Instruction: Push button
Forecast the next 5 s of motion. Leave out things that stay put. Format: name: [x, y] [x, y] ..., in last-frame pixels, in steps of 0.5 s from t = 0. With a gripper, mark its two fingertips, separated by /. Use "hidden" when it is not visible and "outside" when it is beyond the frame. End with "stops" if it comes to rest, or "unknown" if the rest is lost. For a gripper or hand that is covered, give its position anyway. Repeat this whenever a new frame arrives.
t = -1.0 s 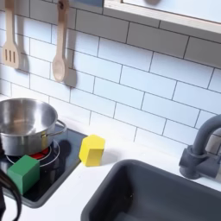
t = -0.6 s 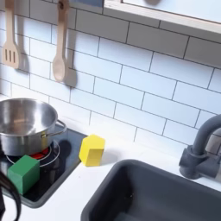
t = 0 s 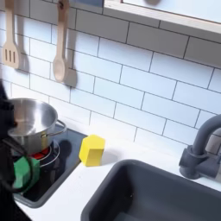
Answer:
black robot gripper: outside [38, 214]/[39, 210] [25, 180]/[27, 173] [22, 135]/[24, 127] [23, 96]/[26, 89] [24, 69]/[26, 63] [21, 47]/[23, 40] [20, 19]/[21, 13] [22, 1]/[23, 0] outside outside

